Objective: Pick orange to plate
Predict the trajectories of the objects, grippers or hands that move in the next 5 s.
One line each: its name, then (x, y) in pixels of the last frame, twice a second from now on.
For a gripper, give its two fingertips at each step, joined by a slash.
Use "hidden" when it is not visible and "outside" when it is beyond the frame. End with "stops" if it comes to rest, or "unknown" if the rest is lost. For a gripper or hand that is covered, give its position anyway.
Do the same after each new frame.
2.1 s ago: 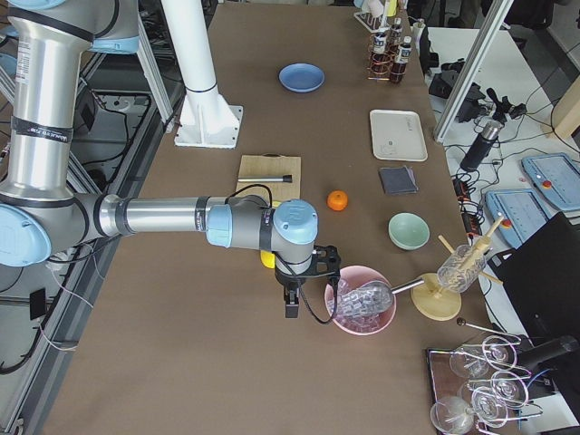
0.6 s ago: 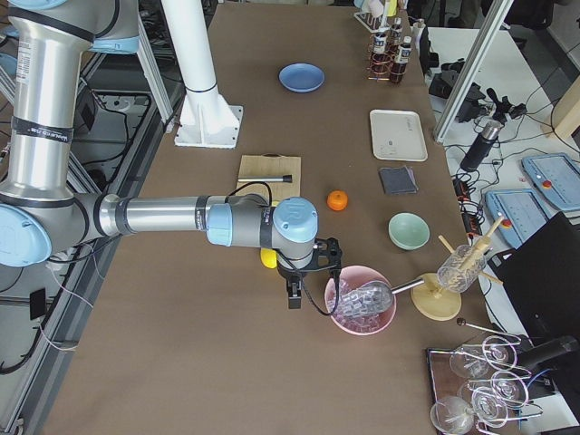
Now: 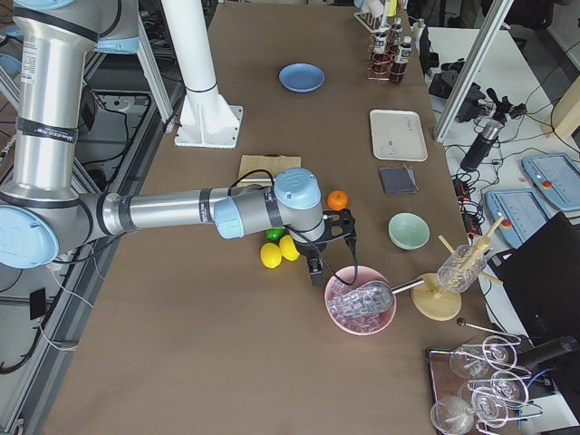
blue plate: (302, 78) (302, 78) (302, 78) (302, 78) (302, 78) (303, 80) (307, 88) (316, 109) (322, 123) stops
robot's left gripper: outside/(325, 3) (319, 26)/(316, 30) (309, 50)/(307, 54) (304, 63)/(302, 67) (302, 69)/(301, 70) (300, 68)/(300, 68) (311, 76)/(311, 76) (321, 98)/(321, 98) (321, 109)/(321, 109) (330, 95)/(331, 100) (348, 55)/(349, 62)
robot's right gripper: (314, 250)/(319, 280) (321, 225)/(320, 252) (326, 208)/(325, 232) (325, 208)/(325, 231) (325, 208)/(325, 231) (325, 207)/(325, 231) (325, 207)/(325, 231) (325, 207)/(325, 231) (325, 208)/(324, 231) (325, 206)/(325, 230) (331, 201)/(333, 222)

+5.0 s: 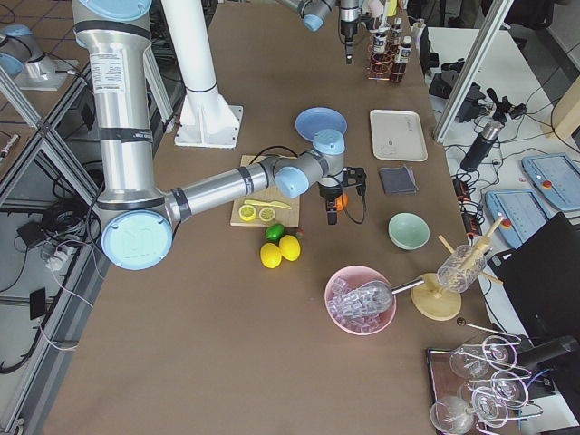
orange fruit: (337, 200) (337, 200) (337, 200) (337, 199) (336, 198) (336, 192) (335, 161) (332, 136) (327, 114) (325, 117) (323, 120)
robot's left gripper: (347, 59)/(348, 66) (355, 10)/(353, 17) outside outside outside outside outside outside/(332, 1) outside/(328, 2) stops
robot's right gripper: (330, 202)/(332, 223) (337, 191)/(340, 211) (344, 187)/(347, 205) (341, 189)/(344, 207) (338, 194)/(341, 213) (338, 191)/(340, 205) (338, 162)/(339, 175) (336, 125)/(334, 137) (330, 113)/(327, 122) (326, 116)/(323, 125) (326, 119)/(323, 129)

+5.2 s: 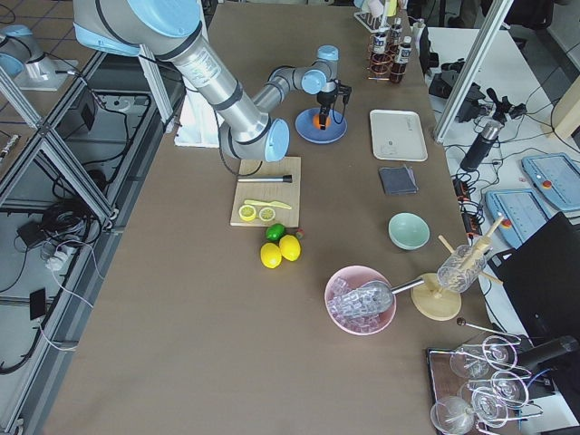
robot's right gripper: (326, 119)/(323, 129) (328, 112)/(325, 125) (346, 113)/(344, 127) (362, 169)/(367, 187) (346, 244)/(356, 270) (306, 293)/(309, 325) (297, 298)/(297, 331) (294, 290)/(294, 323) (291, 287)/(291, 320) stops

